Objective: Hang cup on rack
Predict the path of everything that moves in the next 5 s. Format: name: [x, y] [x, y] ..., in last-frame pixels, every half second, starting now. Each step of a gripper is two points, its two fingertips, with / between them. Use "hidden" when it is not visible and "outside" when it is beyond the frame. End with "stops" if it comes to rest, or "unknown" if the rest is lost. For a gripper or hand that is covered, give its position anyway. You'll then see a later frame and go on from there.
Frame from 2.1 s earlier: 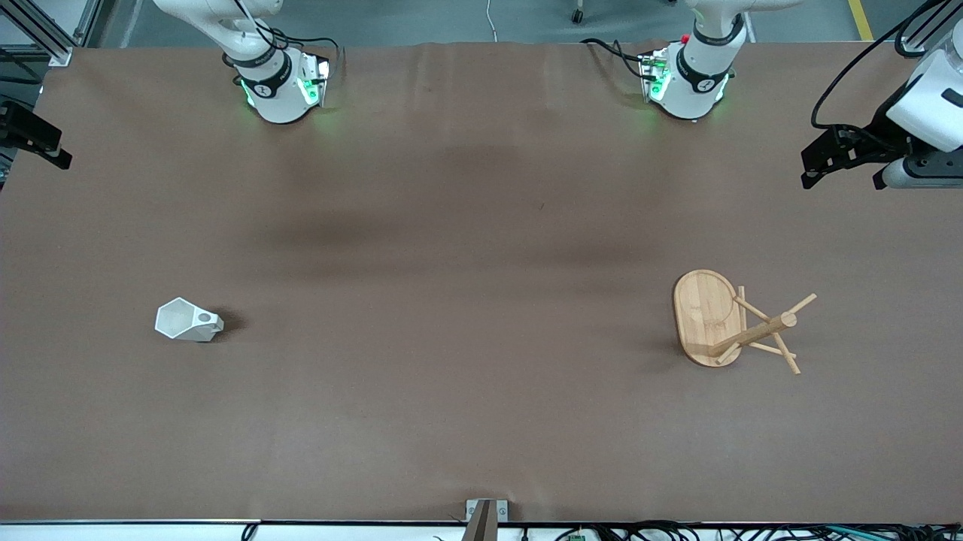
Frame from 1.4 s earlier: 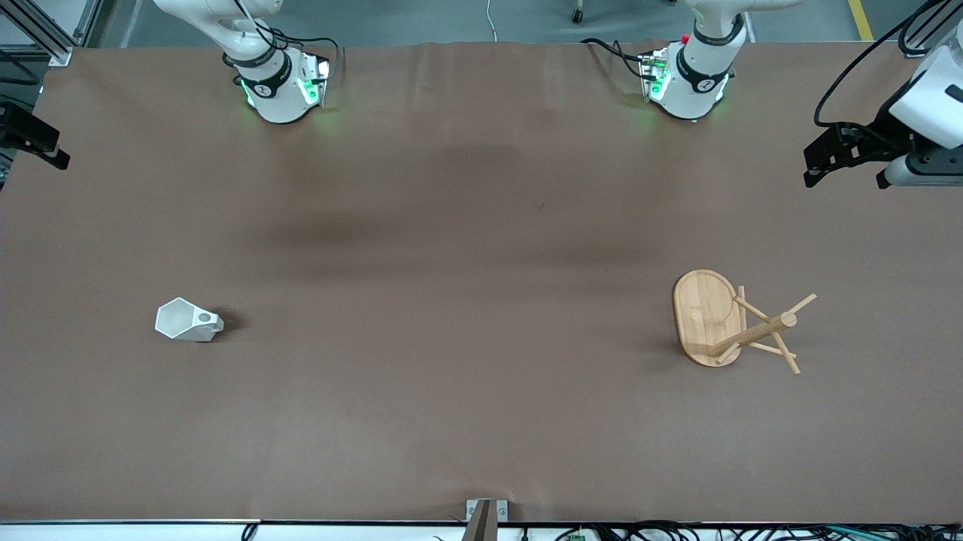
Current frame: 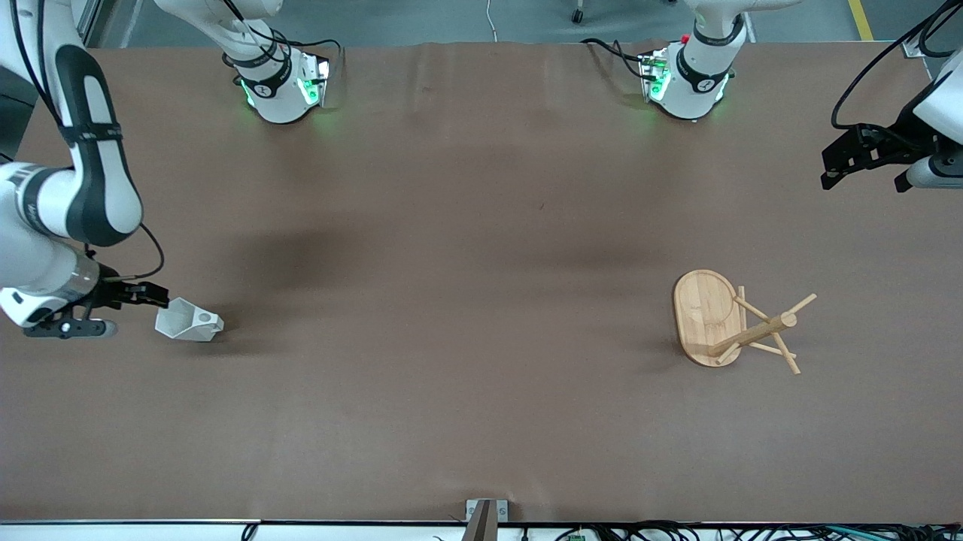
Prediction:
white faceted cup: [188, 320] [188, 320] [188, 320] [186, 323] [205, 313] [296, 282] [375, 251] [423, 237] [452, 229] [461, 216] [467, 196]
robot's left gripper: [826, 185]/[895, 187] [828, 185]/[896, 187] [826, 187]/[894, 189] [823, 190]/[890, 193] [806, 190]/[873, 195] [782, 188]/[847, 198] [714, 182]/[775, 201] [635, 166]/[689, 195] [570, 157]/[611, 196] [536, 156]/[571, 198] [507, 159]/[539, 203]
robot's right gripper: [117, 303]/[161, 302] [149, 314]/[186, 312] [163, 316]/[180, 314] [158, 326]/[160, 326] [165, 316]/[167, 316] [271, 283]/[273, 282] [357, 253]/[358, 252] [407, 238]/[408, 237] [433, 235]/[434, 234] [445, 221]/[445, 220] [451, 206]/[451, 205]

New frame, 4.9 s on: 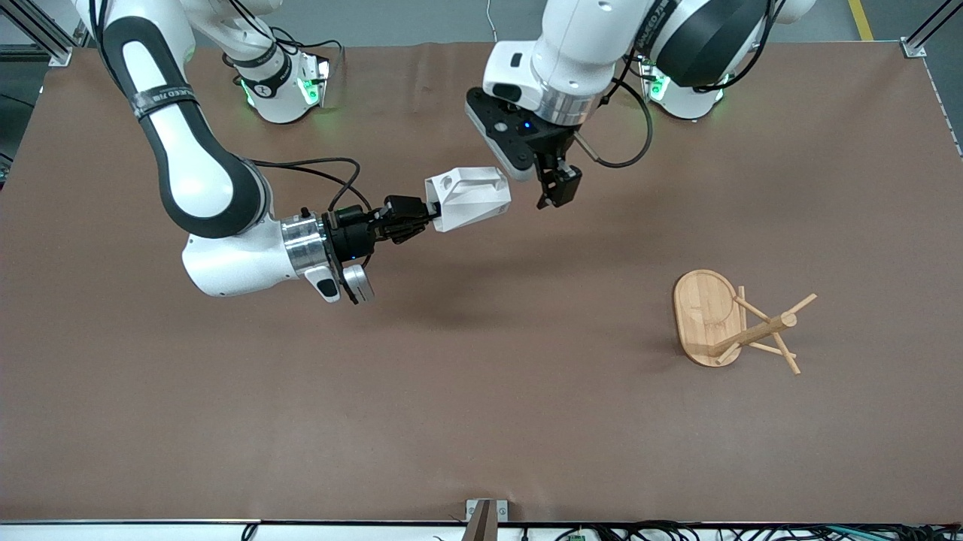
white faceted cup: [466, 197] [472, 192] [478, 182] [484, 184] [490, 191] [496, 197] [524, 223] [563, 254] [641, 289] [673, 302] [703, 301]
robot's left gripper: [510, 160]/[542, 204] [493, 145]/[521, 190] [488, 147]/[513, 193] [489, 150]/[513, 196] [491, 160]/[509, 195] [501, 169]/[522, 204] [530, 196]/[560, 228] [553, 222]/[591, 242] [622, 261]/[662, 271] [652, 276]/[691, 284] [692, 274]/[730, 285]
robot's right gripper: [451, 207]/[451, 206] [456, 202]/[456, 201] [465, 193]/[465, 191] [467, 189]/[468, 188] [468, 189]/[468, 188] [460, 196]/[462, 181] [363, 254]/[375, 231] [223, 273]/[250, 253] [84, 251]/[135, 231] outside/[64, 198] outside/[60, 198]

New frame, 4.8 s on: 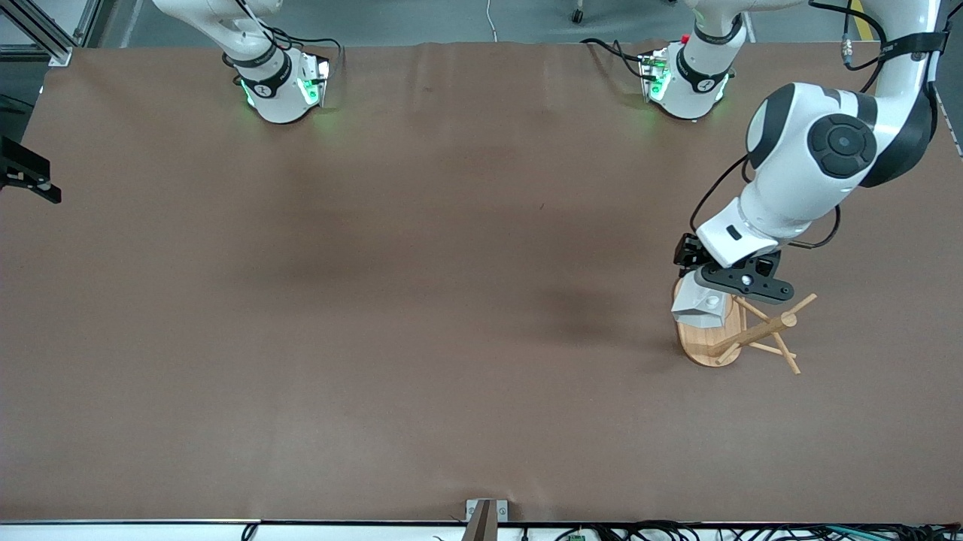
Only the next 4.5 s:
white faceted cup: [701, 299] [707, 304] [712, 309] [718, 314] [724, 318] [729, 323] [734, 324] stops
robot's left gripper: [684, 274]/[722, 283] [694, 275]/[731, 287] [699, 282]/[734, 297] [709, 285]/[744, 301] [714, 291]/[749, 307] [716, 299]/[751, 315] [713, 295]/[761, 315] [736, 264]/[793, 278] [786, 222]/[853, 234] [813, 192]/[883, 201]
robot's right gripper: outside/[57, 197] [4, 189]/[72, 186] [19, 184]/[83, 185] [25, 188]/[88, 189] stops

